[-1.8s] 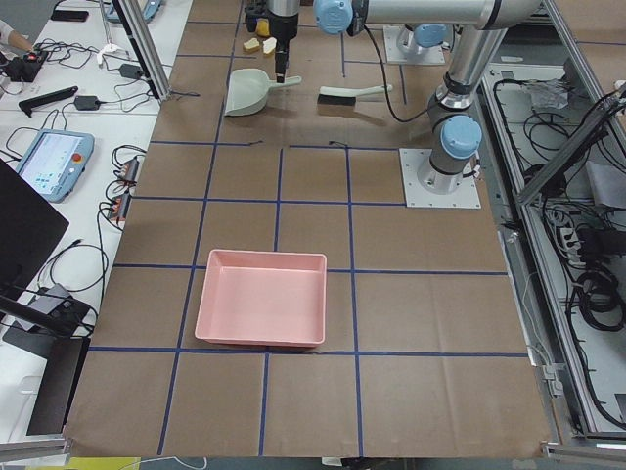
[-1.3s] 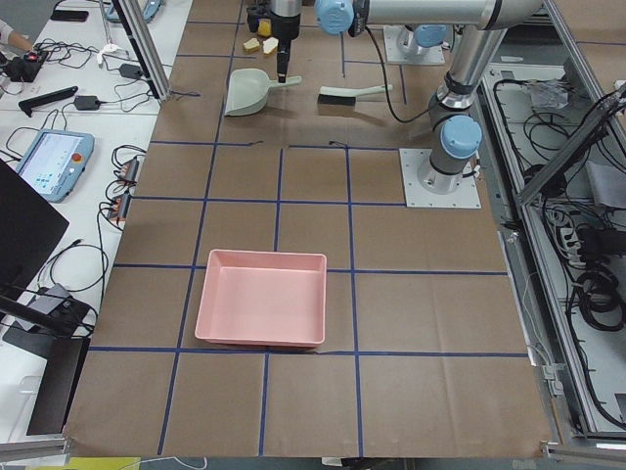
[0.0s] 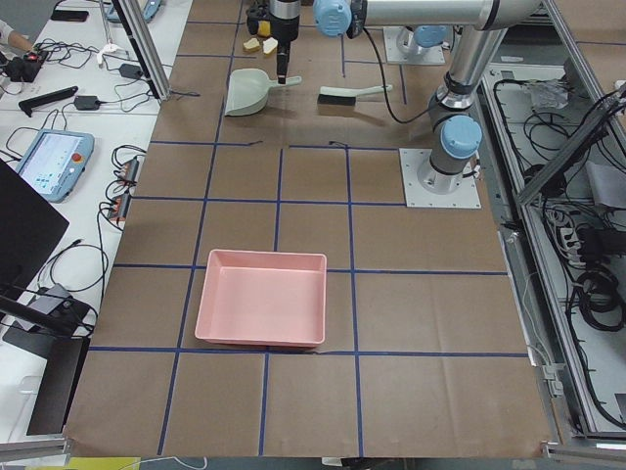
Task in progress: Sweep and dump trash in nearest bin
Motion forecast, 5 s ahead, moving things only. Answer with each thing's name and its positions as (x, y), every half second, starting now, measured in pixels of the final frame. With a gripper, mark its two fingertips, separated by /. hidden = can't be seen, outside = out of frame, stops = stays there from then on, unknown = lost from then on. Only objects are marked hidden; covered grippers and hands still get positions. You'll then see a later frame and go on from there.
robot's left gripper: (282, 84)/(284, 65) (291, 79)/(292, 61) (309, 72)/(311, 56) (328, 87)/(330, 71) (346, 91)/(347, 75) (356, 91)/(356, 74) (362, 96)/(363, 80) (366, 101)/(366, 85) (368, 101)/(368, 87) (369, 100)/(369, 94) (371, 98)/(371, 94)

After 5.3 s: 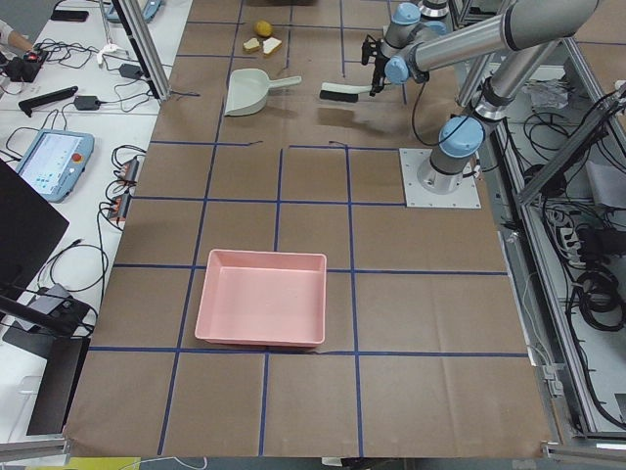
hand brush with black bristles: (350, 92) (342, 91) (330, 91) (317, 90) (304, 89) (302, 91) (301, 93) stops
robot's left gripper: (371, 96)/(372, 92) (367, 93)/(366, 88) (353, 86)/(351, 81) (336, 79)/(334, 74) (330, 87)/(329, 81) (329, 90)/(328, 85) stops
robot's right gripper: outside outside outside (278, 15)/outside (271, 51)/(268, 36) (273, 75)/(272, 59) (274, 88)/(274, 72) (277, 91)/(278, 76) (279, 92)/(280, 77) (279, 91)/(280, 79) (277, 87)/(278, 82)

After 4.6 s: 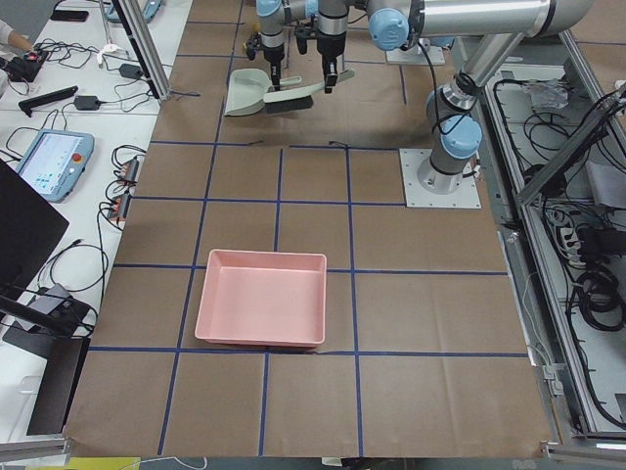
hand brush with black bristles: (299, 96) (300, 96) (300, 97) (300, 97) (300, 97) (300, 97) (299, 96) (296, 92) (294, 89) (278, 70) (269, 57)
pale green dustpan: (252, 91) (251, 80) (250, 69) (251, 54) (253, 33) (256, 13) (258, 2) (258, 2) (259, 2) (259, 5) (260, 7)
robot's left gripper: (328, 94)/(327, 88) (329, 95)/(328, 89) (329, 95)/(328, 89) (329, 94)/(328, 89) (330, 94)/(329, 89) (329, 95)/(328, 90) (329, 95)/(328, 90) (329, 98)/(328, 92) (319, 90)/(320, 84) (300, 70)/(301, 65) (291, 54)/(292, 50)
robot's right gripper: (279, 91)/(279, 80) (277, 86)/(277, 81) (276, 75)/(276, 70) (277, 43)/(276, 38) (276, 11)/(273, 7) outside outside outside outside outside outside

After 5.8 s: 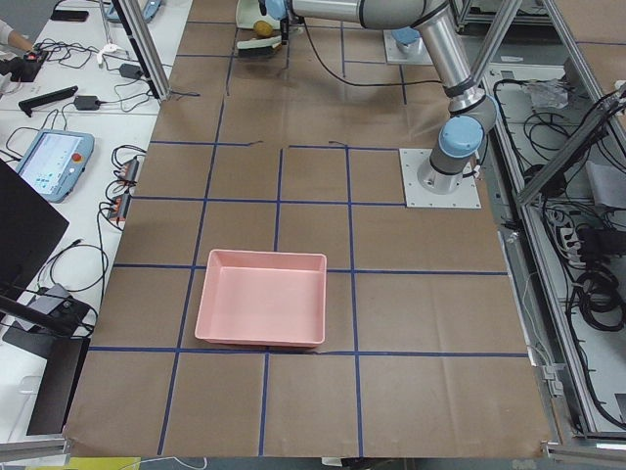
hand brush with black bristles: (265, 45) (263, 50) (265, 47) (267, 41) (267, 32) (267, 24) (267, 18) (267, 32) (267, 49) (270, 40) (273, 29)
round yellow food item: (263, 28) (263, 28) (263, 28) (263, 28) (265, 24) hidden hidden hidden (270, 21) (270, 17) (271, 13)
small bread piece: (251, 45) (251, 45) hidden hidden hidden hidden (256, 33) (256, 34) (256, 34) hidden hidden
robot's left gripper: (285, 45)/(284, 41) (284, 51)/(283, 47) (285, 50)/(284, 46) (288, 40)/(287, 36) (286, 28)/(285, 23) (289, 20)/(288, 15) (290, 10)/(288, 5) (294, 31)/(293, 27) (289, 49)/(288, 45) (290, 41)/(288, 37) (296, 28)/(294, 23)

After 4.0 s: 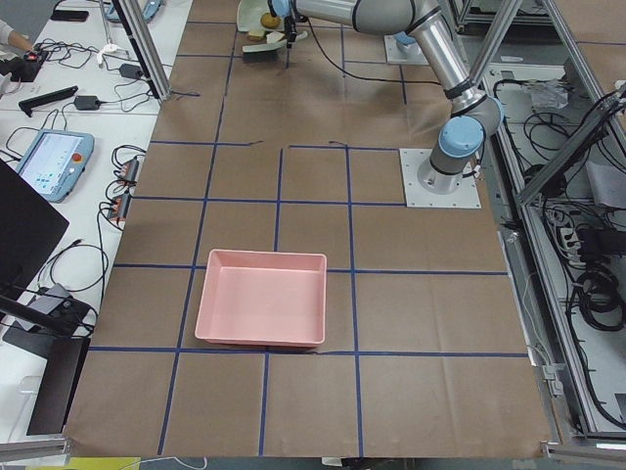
hand brush with black bristles: (267, 50) (270, 39) (273, 29) (272, 19) (271, 11) (267, 9) (269, 13) (278, 26) (299, 44) (332, 67) (349, 77)
small bread piece: (256, 34) hidden hidden hidden (253, 23) (253, 23) (253, 23) (253, 22) (254, 16) (257, 4) hidden
wedge-shaped bread piece: (275, 40) hidden hidden hidden (275, 22) (275, 22) (275, 21) (275, 21) (276, 15) (279, 4) hidden
robot's left gripper: (289, 49)/(288, 45) (290, 41)/(289, 37) (296, 27)/(294, 22) (294, 17)/(293, 12) (298, 9)/(297, 3) (298, 1)/outside (288, 9)/(287, 4) (295, 25)/(295, 20) (324, 45)/(322, 41) (358, 66)/(356, 62) (385, 82)/(383, 78)

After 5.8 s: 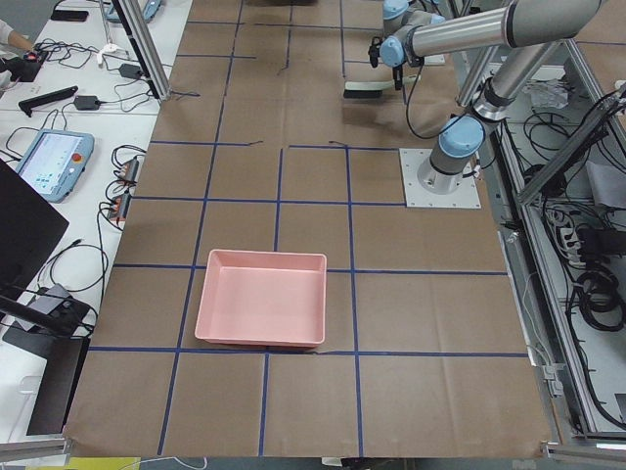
robot's left gripper: (398, 91)/(398, 86) (399, 94)/(398, 89) (397, 94)/(397, 89) (396, 94)/(396, 89) (396, 94)/(396, 91) (396, 95)/(396, 91) (396, 97)/(396, 89) (393, 94)/(392, 82) (377, 84)/(378, 69) (353, 77)/(355, 61) (330, 79)/(331, 61)

